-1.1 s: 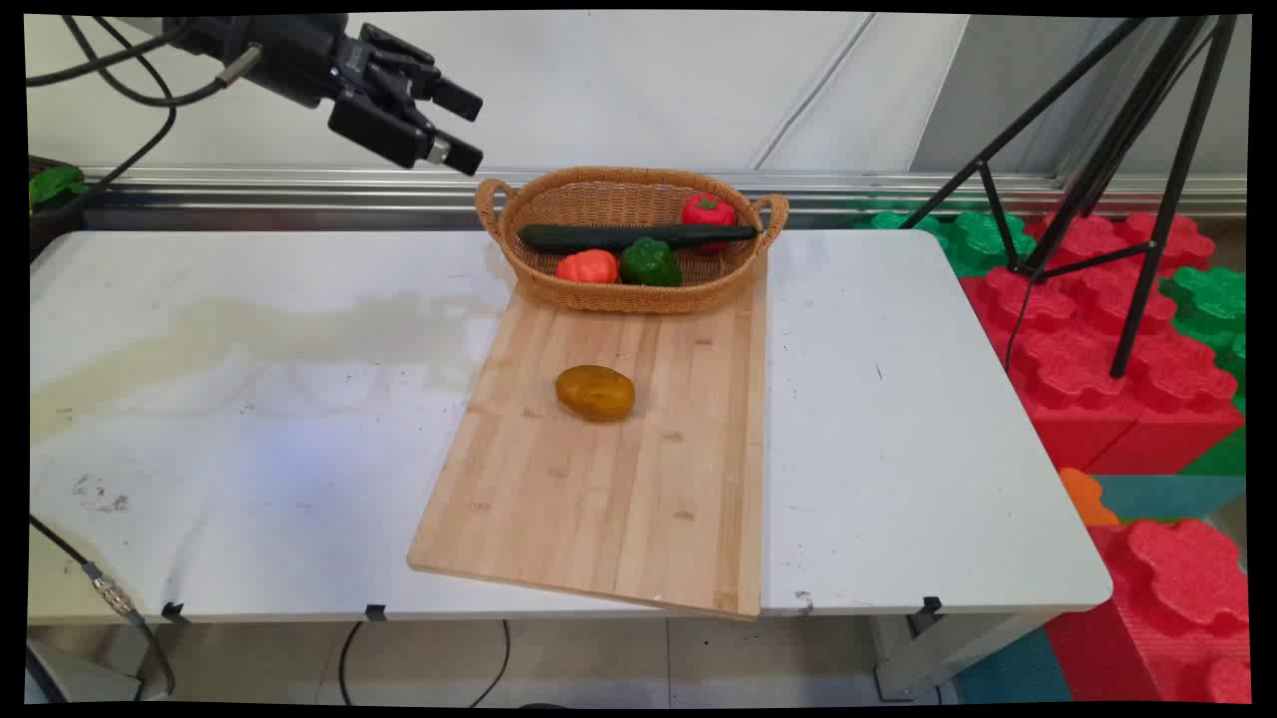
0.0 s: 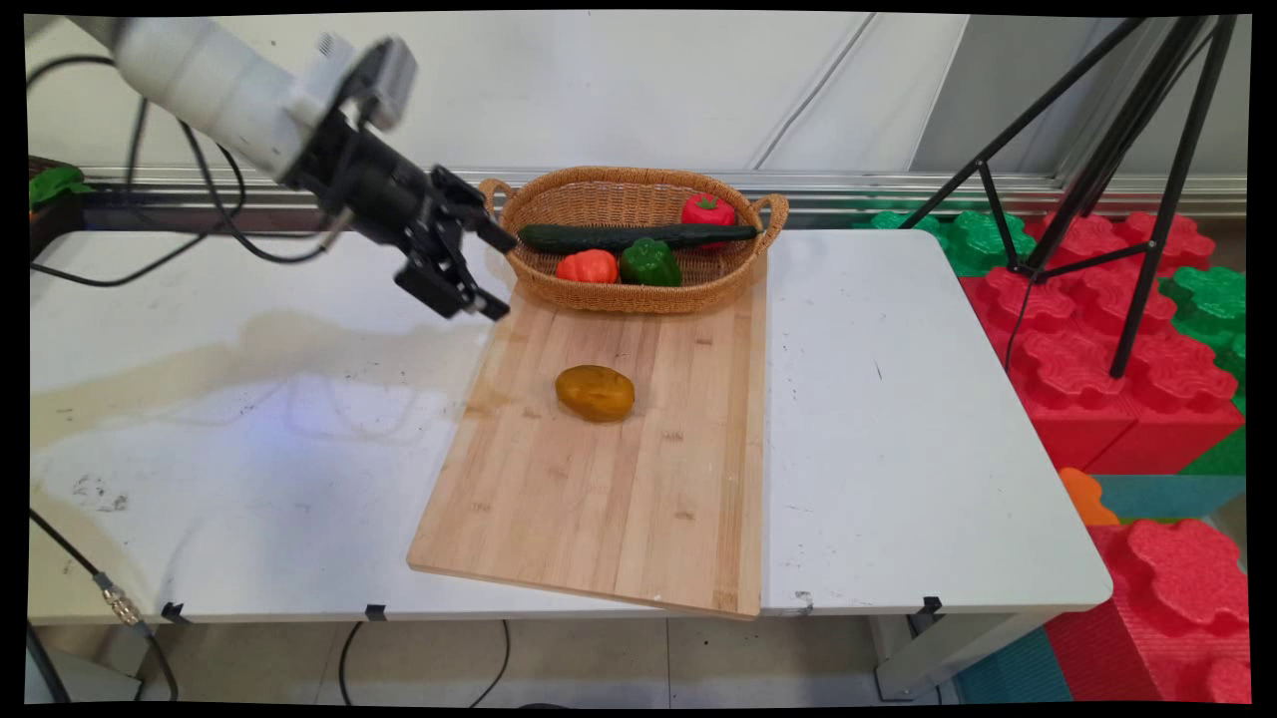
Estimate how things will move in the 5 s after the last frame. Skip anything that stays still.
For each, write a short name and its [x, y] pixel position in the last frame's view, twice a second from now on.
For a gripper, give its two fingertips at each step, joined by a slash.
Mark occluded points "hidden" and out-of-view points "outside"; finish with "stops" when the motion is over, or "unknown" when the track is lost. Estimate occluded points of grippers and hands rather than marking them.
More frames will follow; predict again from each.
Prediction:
yellow-brown potato: [595, 393] [595, 393] [595, 393] [595, 393] [600, 390] [600, 378] [596, 360] [586, 306] [571, 229] [567, 185] [571, 166]
black robot gripper: [503, 313]/[513, 245] [529, 352]/[540, 285] [555, 391]/[567, 325] [574, 412]/[587, 347] [591, 417]/[596, 362] [597, 406]/[596, 356] [595, 388]/[591, 338] [587, 335]/[578, 287] [574, 258]/[560, 213] [571, 215]/[556, 174] [575, 193]/[561, 158]

